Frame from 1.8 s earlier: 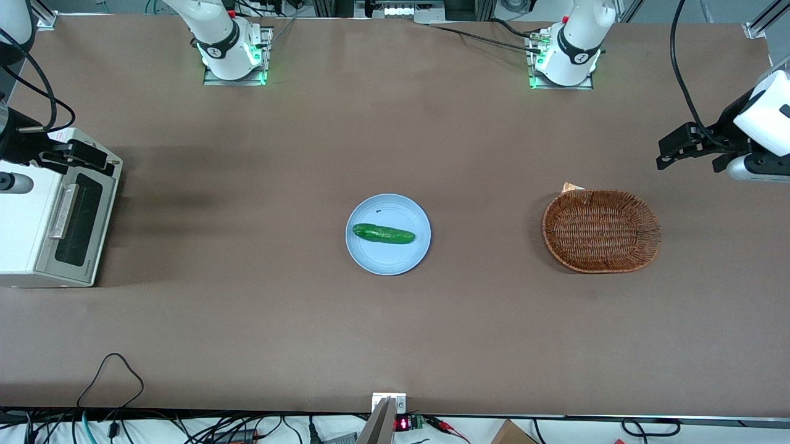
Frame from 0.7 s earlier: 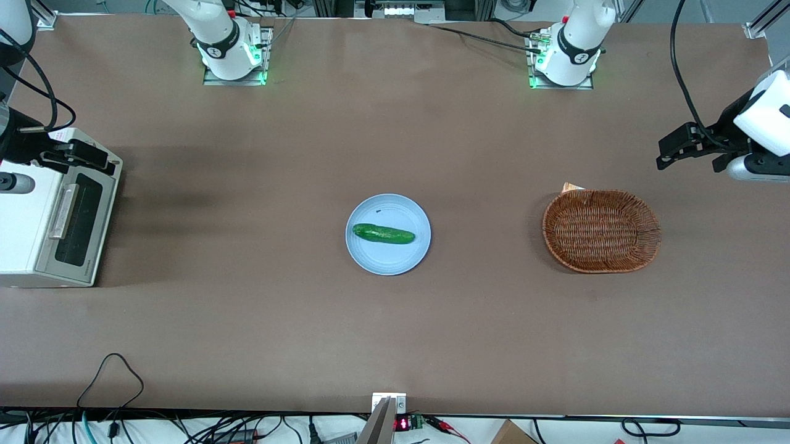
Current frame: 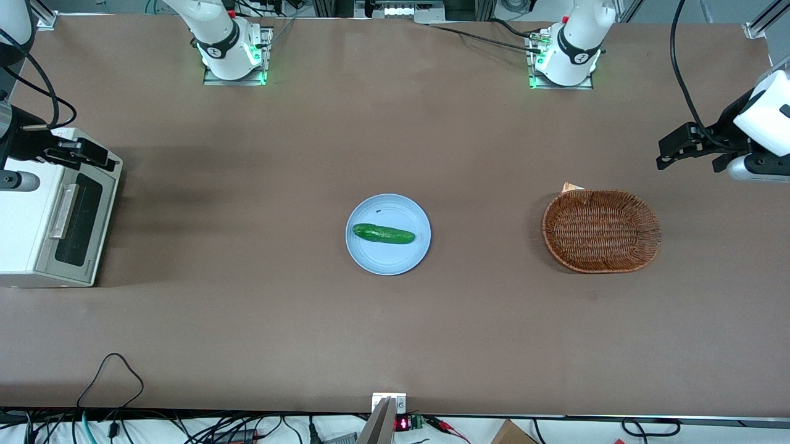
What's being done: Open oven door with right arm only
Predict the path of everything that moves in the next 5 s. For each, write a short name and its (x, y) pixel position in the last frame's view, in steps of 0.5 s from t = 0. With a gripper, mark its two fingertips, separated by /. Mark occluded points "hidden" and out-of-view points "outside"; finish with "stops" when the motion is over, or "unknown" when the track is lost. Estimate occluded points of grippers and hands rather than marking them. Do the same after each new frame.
gripper: (79, 165)/(112, 167) (98, 167)/(100, 167) (89, 163)/(90, 163) (52, 150)/(54, 150) (38, 166)/(41, 166) (41, 185)/(43, 185) (51, 201)/(53, 202) (53, 205)/(55, 206) (63, 206)/(65, 207) (73, 207)/(74, 207) (108, 211)/(109, 211)

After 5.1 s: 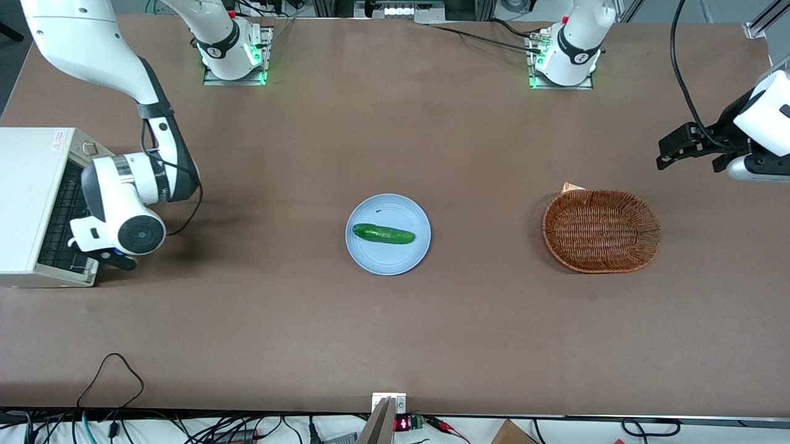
oven door with glass window: (93, 222) (115, 226) (122, 228) (130, 231) stops
gripper: (118, 212)/(119, 213) (148, 219)/(150, 219) (162, 221)/(163, 222) (169, 222)/(170, 222) (173, 223)/(176, 224) (172, 217)/(177, 220) (120, 198)/(153, 208) (84, 171)/(124, 182) (97, 171)/(139, 180) (108, 169)/(152, 167) (106, 165)/(150, 163)

